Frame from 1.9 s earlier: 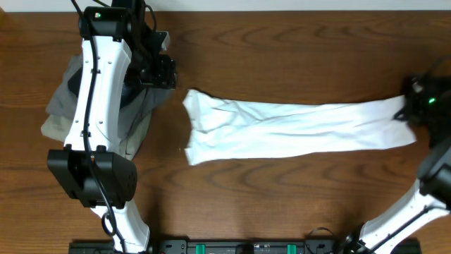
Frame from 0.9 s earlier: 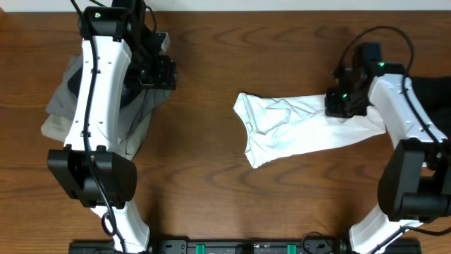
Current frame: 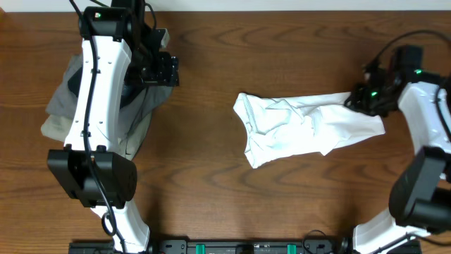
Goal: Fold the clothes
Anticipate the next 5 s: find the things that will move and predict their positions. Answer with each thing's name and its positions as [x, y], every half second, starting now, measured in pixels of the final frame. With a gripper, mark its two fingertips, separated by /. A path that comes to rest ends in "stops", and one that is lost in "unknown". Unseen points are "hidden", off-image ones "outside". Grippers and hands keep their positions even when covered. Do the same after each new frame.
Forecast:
white garment: [303, 127] [292, 125] [292, 124] [293, 123] [293, 125] [274, 132] [221, 127] [224, 129] stops
robot's left gripper: [152, 81]/[178, 82] [157, 83]/[183, 83] [191, 101]/[213, 100] [233, 131]/[258, 125] [256, 133]/[271, 126] [228, 141]/[229, 140] [196, 115]/[197, 115] [236, 128]/[255, 136] [210, 94]/[212, 95] [225, 106]/[226, 106] [258, 106]/[260, 107]
robot's right gripper: [342, 105]/[346, 107] [298, 99]/[301, 100] [313, 83]/[321, 85] [332, 88]/[342, 91] [333, 88]/[343, 91] [336, 88]/[346, 91] [338, 84]/[349, 87] [337, 85]/[348, 88] [327, 87]/[339, 90] [322, 88]/[333, 90] [317, 89]/[330, 90]

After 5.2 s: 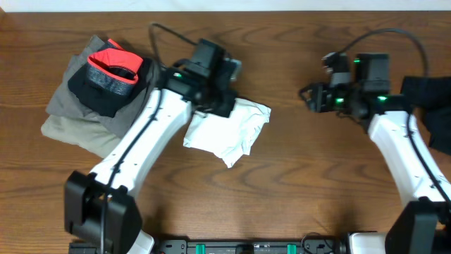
white garment: [228, 130] [228, 131] [228, 131] [225, 128] [226, 128] [229, 129] [196, 75] [138, 44] [108, 70] [104, 69] [104, 69]
robot's left gripper: [226, 105]/[229, 106] [242, 158]/[244, 159] [233, 127]/[241, 131] [181, 111]/[209, 113] [193, 122]/[216, 118] [220, 127]/[221, 127] [202, 66]/[204, 67] [103, 53]/[106, 53] [90, 97]/[107, 83] [46, 70]/[80, 62] [91, 99]/[140, 109]
robot's right gripper: [293, 95]/[307, 93] [269, 104]/[281, 101] [265, 106]/[278, 102] [247, 131]/[256, 125] [248, 132]/[257, 126] [250, 131]/[258, 126] [289, 94]/[305, 88] [295, 99]/[309, 95] [293, 102]/[306, 97] [295, 88]/[310, 82] [311, 83]/[353, 59]

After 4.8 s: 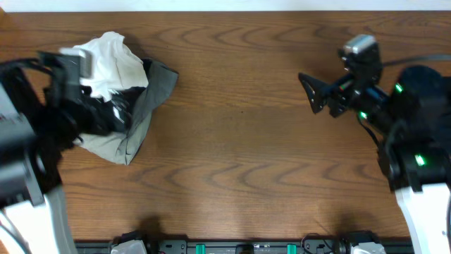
robot's left gripper: [91, 87]/[135, 95] [87, 97]/[137, 104] [87, 96]/[137, 103] [87, 96]/[137, 103] [87, 96]/[137, 103] [87, 96]/[137, 103] [87, 96]/[137, 103] [87, 97]/[137, 103] [80, 91]/[133, 99] [87, 120]/[138, 126] [93, 140]/[142, 143]
robot's right gripper: [301, 75]/[337, 53] [311, 93]/[352, 70] [306, 118]/[343, 99] [313, 145]/[354, 125] [306, 158]/[343, 140] [302, 152]/[339, 134] [298, 157]/[333, 138] stops

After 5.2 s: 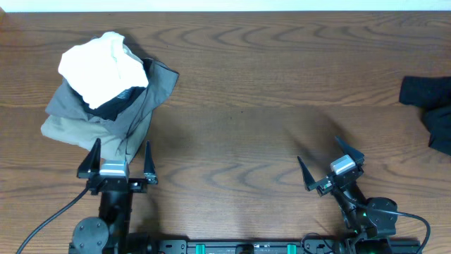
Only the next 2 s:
robot's left gripper: [100, 142]/[146, 145] [113, 144]/[153, 147] [120, 146]/[159, 150] stops

